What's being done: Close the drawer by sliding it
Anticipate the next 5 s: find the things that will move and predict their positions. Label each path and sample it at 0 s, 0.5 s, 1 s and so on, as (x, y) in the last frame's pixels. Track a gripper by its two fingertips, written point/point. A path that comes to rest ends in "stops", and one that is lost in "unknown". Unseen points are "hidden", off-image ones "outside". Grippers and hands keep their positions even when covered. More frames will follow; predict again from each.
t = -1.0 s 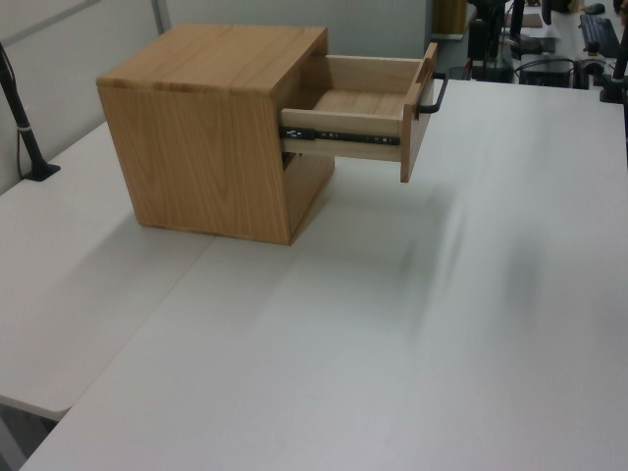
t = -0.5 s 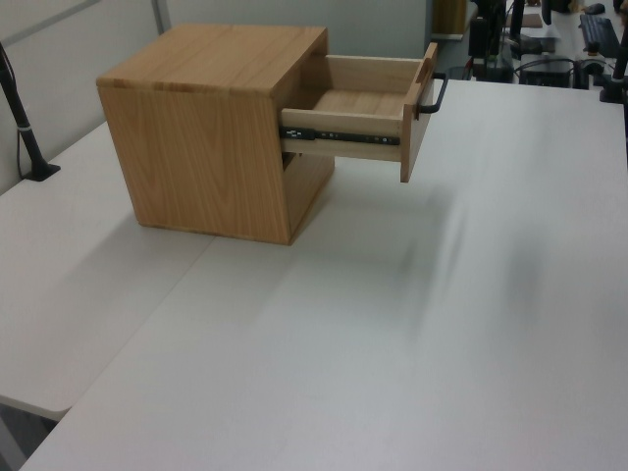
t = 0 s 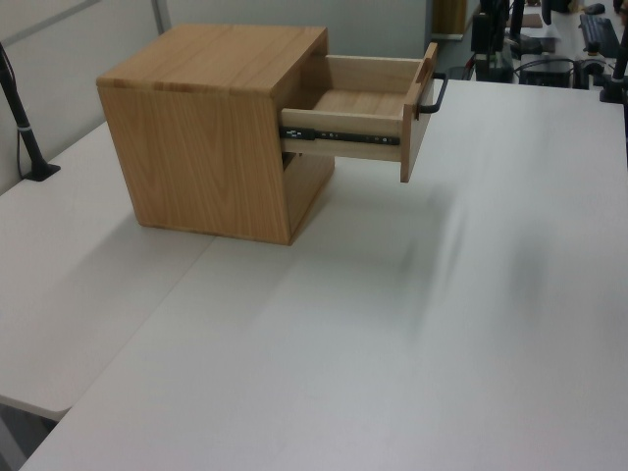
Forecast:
wooden drawer with black handle: (361, 108) (361, 108) (361, 108) (361, 108) (361, 108) (361, 108) (361, 108) (361, 108) (355, 107) (323, 104) (294, 102)
gripper: (496, 52)/(482, 72) (497, 49)/(483, 70) (500, 49)/(487, 70) (500, 49)/(487, 70) (499, 50)/(486, 70) (498, 51)/(486, 72) (492, 68)/(488, 78) (486, 92)/(486, 92) (449, 117)/(449, 117) (405, 120)/(405, 120) (370, 120)/(369, 121)

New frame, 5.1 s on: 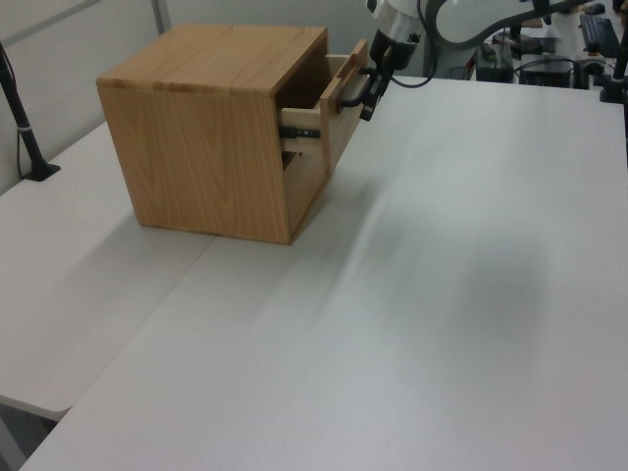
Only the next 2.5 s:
wooden drawer with black handle: (289, 101) (259, 99) (249, 98) stops
gripper: (365, 118)/(364, 119) (327, 115)/(326, 116) (315, 108)/(314, 109) (317, 108)/(316, 110) (401, 94)/(394, 104) (462, 63)/(448, 83)

